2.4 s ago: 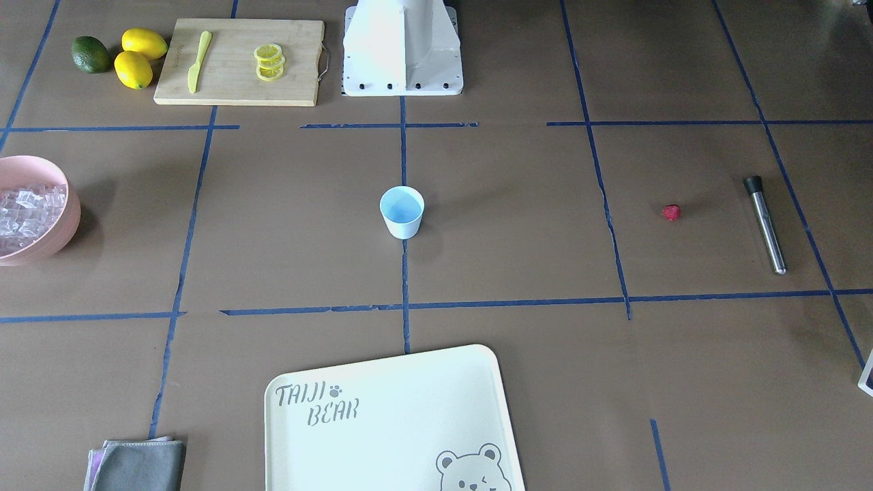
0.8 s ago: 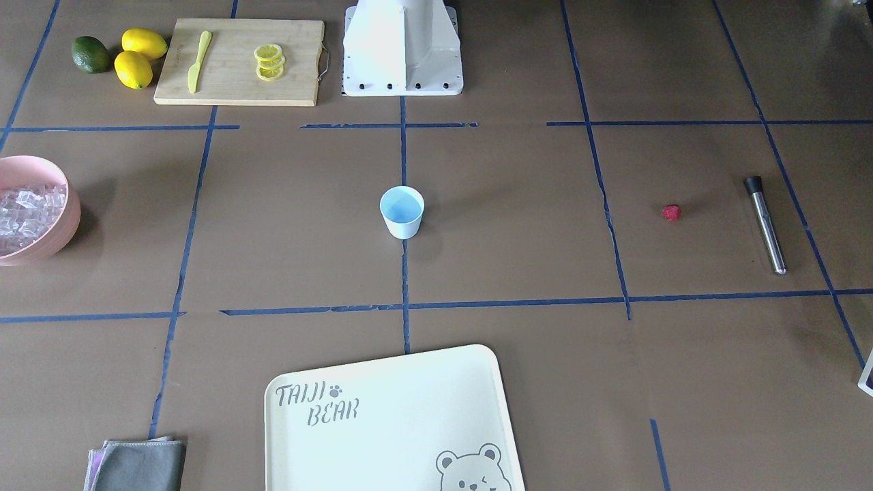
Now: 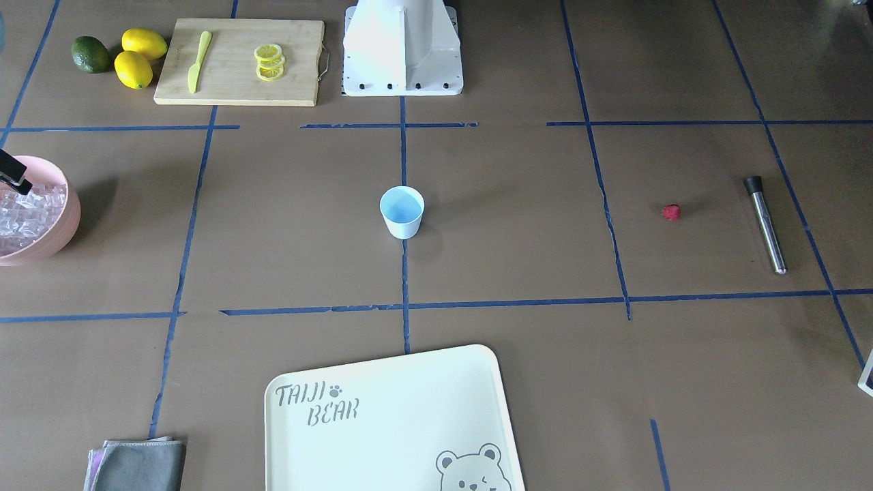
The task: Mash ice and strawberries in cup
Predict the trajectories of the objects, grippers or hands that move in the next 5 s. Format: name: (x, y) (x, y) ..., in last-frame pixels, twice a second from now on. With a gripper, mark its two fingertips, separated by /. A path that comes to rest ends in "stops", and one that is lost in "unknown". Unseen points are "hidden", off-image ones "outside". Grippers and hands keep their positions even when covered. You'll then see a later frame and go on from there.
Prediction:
clear ice cube: (29, 206) (29, 206) (29, 206) (29, 206) (29, 206) (32, 204) (47, 197) (62, 190) (178, 189) (294, 189) (386, 188)
robot's right gripper: (21, 189)/outside (38, 194)/outside (36, 196)/outside (44, 196)/(5, 183) (42, 201)/(4, 188) (40, 201)/(9, 190) (35, 200)/(24, 196) (66, 185)/(55, 183) (193, 167)/(183, 166) (351, 169)/(341, 167) (401, 193)/(391, 190)

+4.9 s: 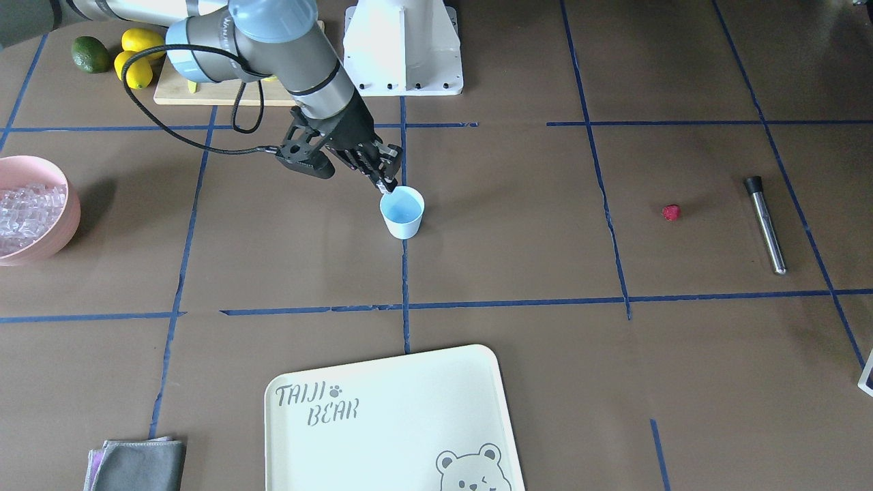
clear ice cube: (5, 214) (5, 214) (5, 214) (5, 214) (5, 214) (5, 214) (5, 214) (5, 214) (5, 214) (5, 214) (51, 207)
robot's right gripper: (398, 191)/(388, 188) (405, 199)/(395, 196) (413, 196)/(376, 186) (294, 194)/(251, 186) (127, 201)/(78, 199) (30, 200)/outside (13, 203)/outside (17, 204)/outside (23, 205)/outside (15, 207)/outside (6, 204)/outside

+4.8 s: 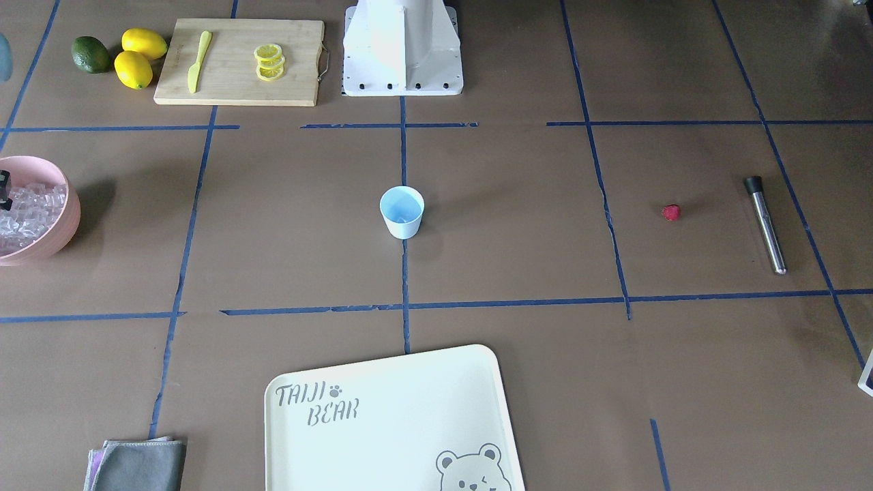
clear ice cube: (5, 214) (98, 199) (191, 185) (283, 170) (364, 183) hidden hidden hidden hidden hidden hidden
robot's right gripper: (6, 206)/outside (14, 192)/outside (95, 171)/(83, 172) (270, 164)/(259, 163) (397, 180)/(387, 178) (412, 186)/(401, 184) (419, 186)/(387, 180) (341, 186)/(298, 180) (159, 196)/(108, 195) (40, 196)/outside (27, 202)/outside

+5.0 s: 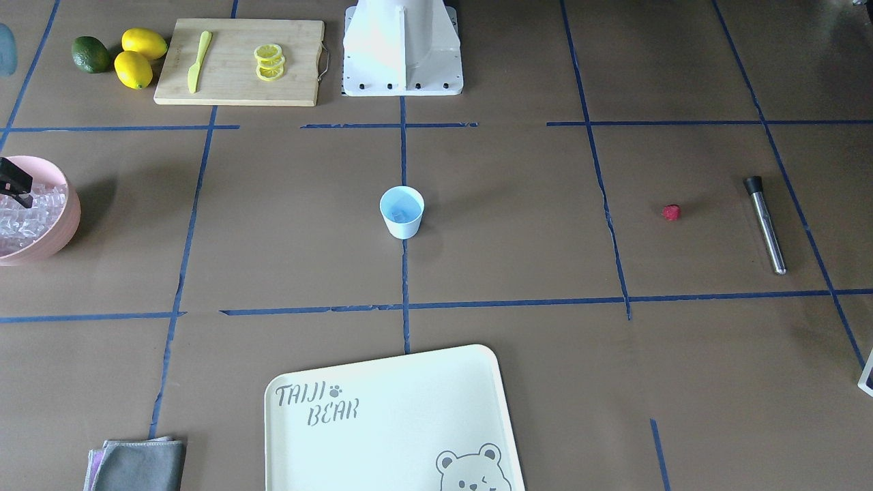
clear ice cube: (19, 221) (19, 221) (19, 221) (19, 220) (17, 214) (16, 208) (129, 196) (295, 182) (369, 185) (405, 195) (401, 215)
robot's right gripper: (27, 203)/outside (28, 212)/outside (32, 213)/outside (35, 216)/outside (29, 218)/outside (15, 210)/(1, 212) (84, 187)/(72, 188) (285, 169)/(275, 169) (406, 183)/(396, 182) (412, 188)/(402, 187) (409, 190)/(381, 186)

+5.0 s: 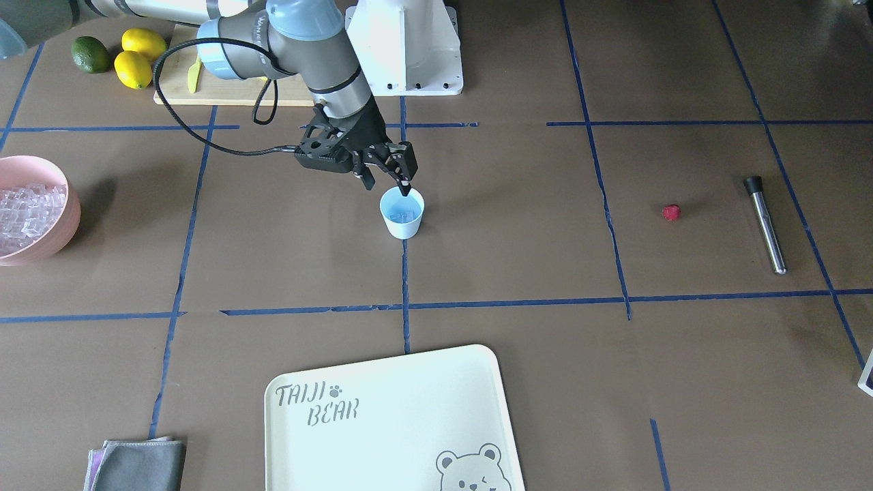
red strawberry: (671, 213) (671, 213) (671, 213) (671, 213) (671, 213) (671, 213) (671, 213) (618, 212) (524, 210) (430, 208) (408, 207)
robot's left gripper: outside (830, 188)/(780, 181) (738, 196)/(692, 193) (710, 210)/(666, 208) (700, 216)/(656, 215) (695, 216)/(652, 215) (687, 217)/(655, 216) (656, 219)/(641, 218) (546, 216)/(531, 216) (427, 206)/(411, 208) (407, 210)/(392, 213)
robot's right gripper: (408, 190)/(377, 186) (299, 185)/(254, 176) (159, 189)/(108, 185) (133, 188)/(81, 185) stops

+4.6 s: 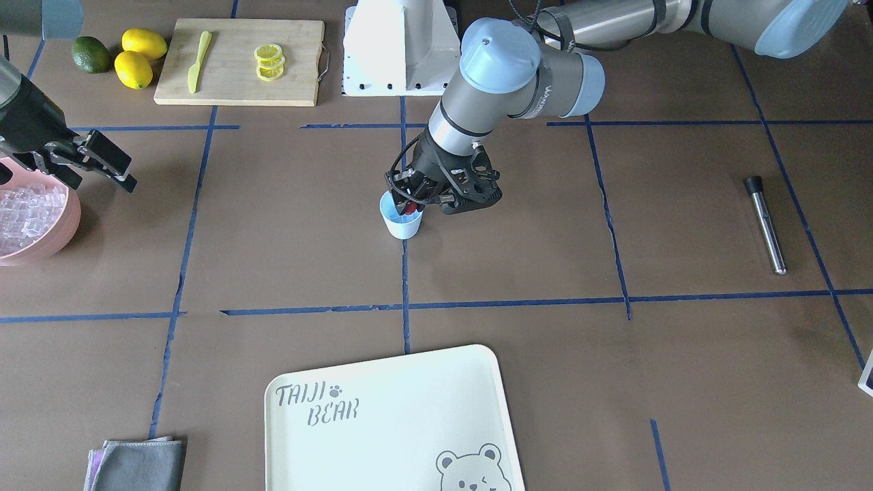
robot's left gripper: (415, 209)/(399, 211) (408, 209)/(392, 212) (415, 207)/(398, 210) (428, 197)/(389, 203) (536, 196)/(501, 198) (708, 201)/(671, 197) (775, 218)/(737, 218) (780, 242)/(744, 244) (793, 249)/(758, 252) stops
robot's right gripper: (132, 187)/(80, 185) (132, 188)/(81, 185) (132, 188)/(81, 185) (132, 188)/(80, 185) (106, 188)/(53, 186) (65, 187)/(10, 187) (56, 176)/(1, 176) stops

